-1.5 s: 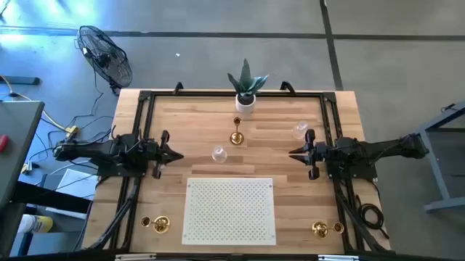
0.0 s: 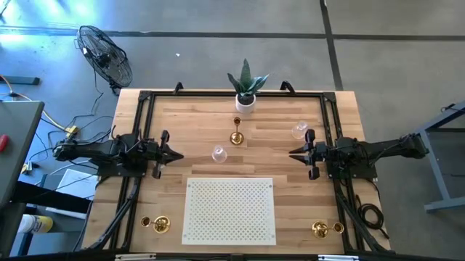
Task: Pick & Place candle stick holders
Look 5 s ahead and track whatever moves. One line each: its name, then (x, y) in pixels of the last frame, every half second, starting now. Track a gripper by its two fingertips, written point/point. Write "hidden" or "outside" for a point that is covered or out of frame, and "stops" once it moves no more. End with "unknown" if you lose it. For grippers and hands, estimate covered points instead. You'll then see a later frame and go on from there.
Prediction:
robot's right gripper: (289, 155)/(288, 153) (289, 155)/(288, 153) (289, 155)/(288, 153) (289, 155)/(288, 153) (289, 155)/(288, 153) (289, 152)/(289, 150) (289, 147)/(290, 137) (293, 139)/(297, 124) (299, 117)/(308, 103) (305, 101)/(317, 91) (298, 99)/(310, 91)

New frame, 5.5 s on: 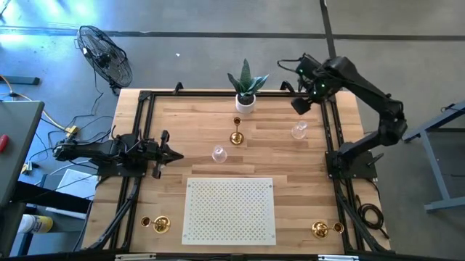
robot's right gripper: (302, 110)/(314, 103) (303, 119)/(313, 112) (303, 123)/(313, 115) (300, 121)/(310, 114) (298, 120)/(308, 112) (300, 126)/(310, 118) (298, 128)/(307, 121) stops

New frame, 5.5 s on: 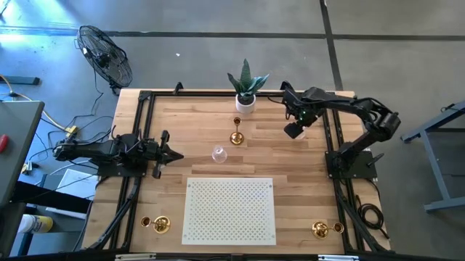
clear plastic cup: (299, 130) (300, 130) (301, 131) (302, 130) (294, 128) (281, 149) (268, 169) (255, 190) hidden (256, 195) (257, 195)
robot's right gripper: (299, 131)/(305, 125) (299, 130)/(304, 126) (304, 131)/(308, 126) (312, 132)/(316, 126) (299, 131)/(302, 124) (279, 161)/(278, 152) (270, 196)/(267, 187) (266, 192)/(262, 183) (265, 189)/(262, 180) (264, 191)/(261, 182) (262, 192)/(259, 183)

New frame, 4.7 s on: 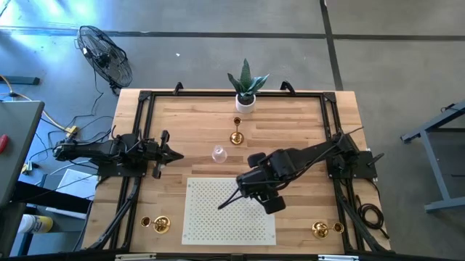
robot's right gripper: (262, 192)/(259, 183) (262, 192)/(259, 183) (263, 195)/(260, 184) (262, 195)/(259, 182) (263, 196)/(259, 181) (264, 187)/(261, 172) (275, 180)/(275, 164) (293, 191)/(297, 180) (302, 201)/(305, 193) (312, 208)/(312, 207) (334, 218)/(335, 218)

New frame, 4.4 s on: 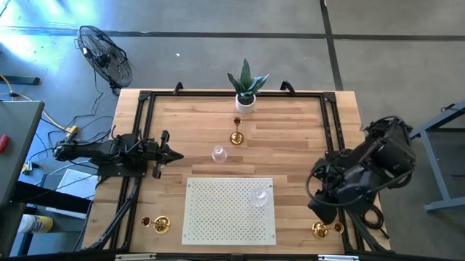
robot's right gripper: (310, 207)/(312, 205) (333, 221)/(334, 221) (336, 214)/(336, 214) (334, 219)/(334, 219) (319, 207)/(319, 207) (318, 221)/(318, 221) (320, 236)/(320, 236) (327, 217)/(327, 217) (318, 190)/(318, 190) (307, 182)/(307, 182) (314, 193)/(314, 193)

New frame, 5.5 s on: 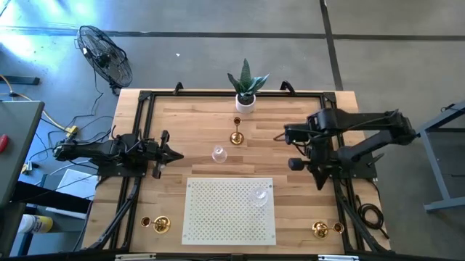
robot's right gripper: (319, 190)/(319, 190) (314, 184)/(315, 184) (313, 184)/(313, 184) (312, 185)/(313, 185) (309, 185)/(318, 186) (308, 183)/(316, 183) (313, 191)/(320, 191) (319, 197)/(327, 196) (322, 205)/(329, 204) (318, 209)/(325, 208) (322, 214)/(330, 213)

